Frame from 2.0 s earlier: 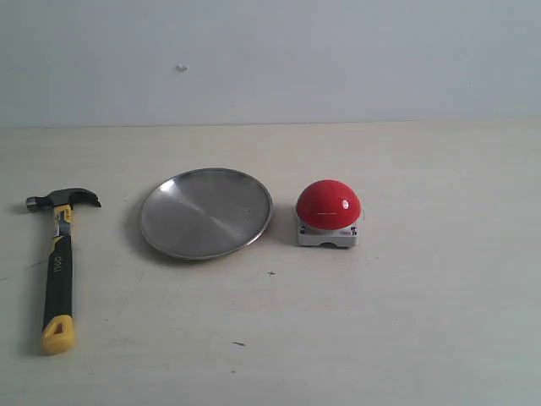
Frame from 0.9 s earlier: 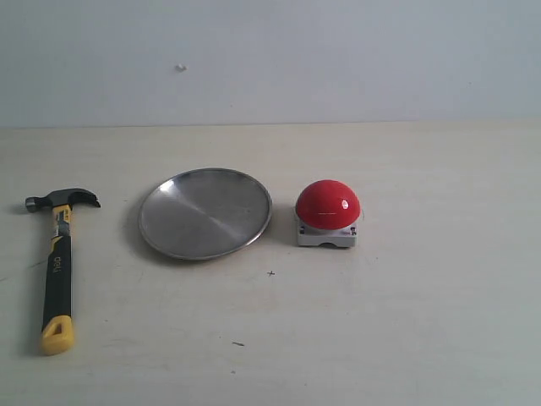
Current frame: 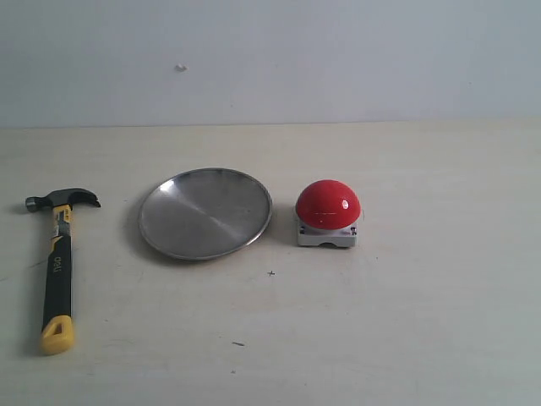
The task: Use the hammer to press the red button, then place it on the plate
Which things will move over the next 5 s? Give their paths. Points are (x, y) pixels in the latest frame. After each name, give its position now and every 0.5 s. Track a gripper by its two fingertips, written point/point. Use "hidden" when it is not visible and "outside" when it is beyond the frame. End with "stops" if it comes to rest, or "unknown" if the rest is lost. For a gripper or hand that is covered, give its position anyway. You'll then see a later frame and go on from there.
black and yellow claw hammer: (61, 268) (61, 268) (61, 268) (61, 268) (60, 268) (57, 269) (55, 269) (46, 267) (37, 255) (32, 232) (31, 201)
robot's left gripper: outside (40, 129)/(41, 129) (57, 185)/(92, 178) (48, 206)/(86, 198) (45, 221)/(82, 212) (50, 231)/(86, 222) (53, 225)/(80, 218) (54, 225)/(77, 220) (45, 201)/(69, 197) (30, 177)/(55, 173) (19, 142)/(44, 139)

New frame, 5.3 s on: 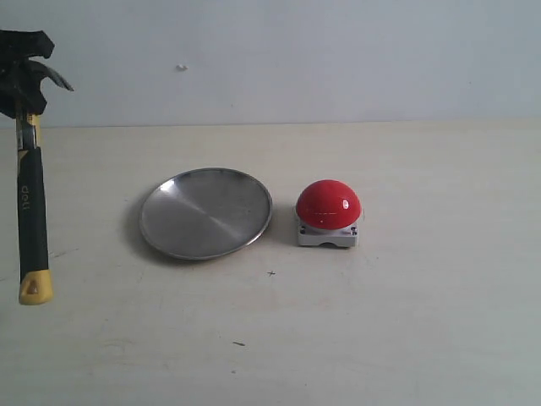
black and yellow claw hammer: (30, 182) (90, 188) (146, 193) (169, 188) (178, 184) (181, 183) (186, 181) (186, 180) (189, 180) (194, 180) (194, 177)
robot's left gripper: (24, 112)/(47, 108) (67, 115)/(87, 108) (130, 115)/(142, 103) (152, 112)/(159, 98) (152, 110)/(160, 96) (156, 124)/(163, 110) (159, 113)/(166, 99) (159, 112)/(166, 98) (160, 109)/(166, 95) (166, 118)/(172, 103) (166, 115)/(172, 100)
robot's right gripper: outside outside outside outside (465, 133)/(465, 133) (277, 173)/(309, 158) (218, 186)/(260, 174) (198, 213)/(244, 197) (169, 233)/(216, 211) (180, 233)/(225, 213) (182, 241)/(227, 221)

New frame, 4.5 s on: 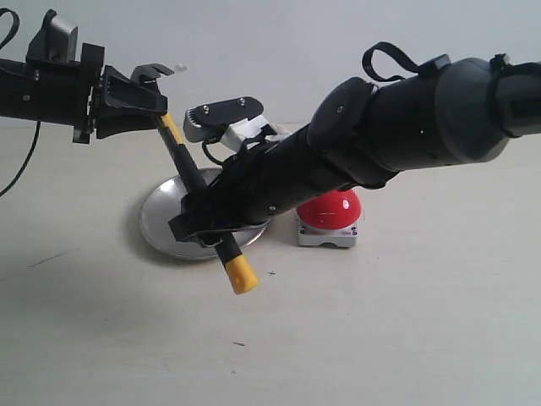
black and yellow claw hammer: (194, 180) (194, 177) (195, 176) (197, 175) (197, 173) (196, 167) (264, 133) (379, 130) (428, 147) (434, 164) (433, 163)
robot's left gripper: (166, 118)/(172, 103) (166, 115)/(172, 100) (166, 114)/(172, 99) (167, 112)/(172, 98) (165, 117)/(174, 92) (134, 133)/(145, 109) (69, 141)/(69, 141) (75, 188)/(75, 188) (14, 212)/(14, 212) outside outside
robot's right gripper: (180, 233)/(225, 213) (182, 241)/(227, 221) (184, 248)/(226, 228) (200, 242)/(216, 234) (201, 241)/(218, 232) (203, 225)/(219, 217) (255, 177)/(271, 171) (369, 167)/(388, 161) (447, 222)/(468, 214) (435, 228)/(456, 220) (433, 224)/(454, 217)

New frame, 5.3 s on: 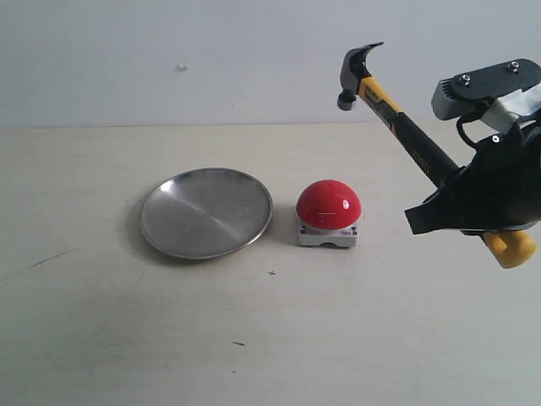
black and yellow claw hammer: (429, 156) (429, 152) (437, 197) (414, 207) (412, 204) (414, 198) (394, 123) (332, 81) (293, 106) (269, 112) (233, 136)
robot's right gripper: (427, 210)/(448, 202) (426, 206)/(447, 199) (438, 249)/(459, 241) (407, 252)/(426, 244) (413, 235)/(432, 227) (417, 285)/(435, 277) (396, 157)/(417, 153) (285, 132)/(301, 136) (276, 157)/(292, 160) (252, 154)/(272, 154) (213, 193)/(232, 197)

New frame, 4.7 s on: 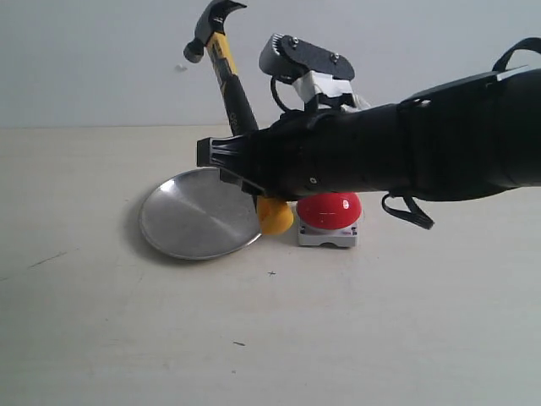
black and yellow claw hammer: (242, 118) (226, 148) (196, 133) (194, 131) (222, 163) (212, 179) (202, 192) (205, 203) (205, 211) stops
robot's right gripper: (222, 170)/(241, 172) (208, 199)/(228, 203) (181, 189)/(204, 187) (160, 179)/(181, 185) (194, 198)/(211, 207) (174, 202)/(188, 212) (165, 217)/(178, 228) (172, 228)/(184, 239) (167, 228)/(184, 242) (153, 220)/(178, 237) (157, 241)/(185, 256)

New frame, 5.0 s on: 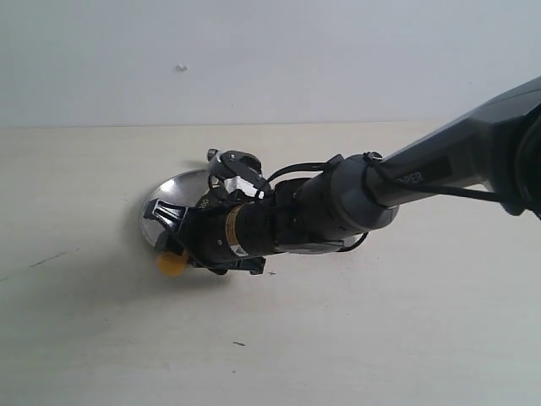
robot's right gripper: (157, 241)/(185, 256) (159, 241)/(189, 253) (159, 248)/(190, 257) (151, 244)/(197, 256) (233, 212)/(235, 212) (375, 214)/(376, 214) (389, 220)/(389, 219) (403, 206)/(404, 206) outside outside outside

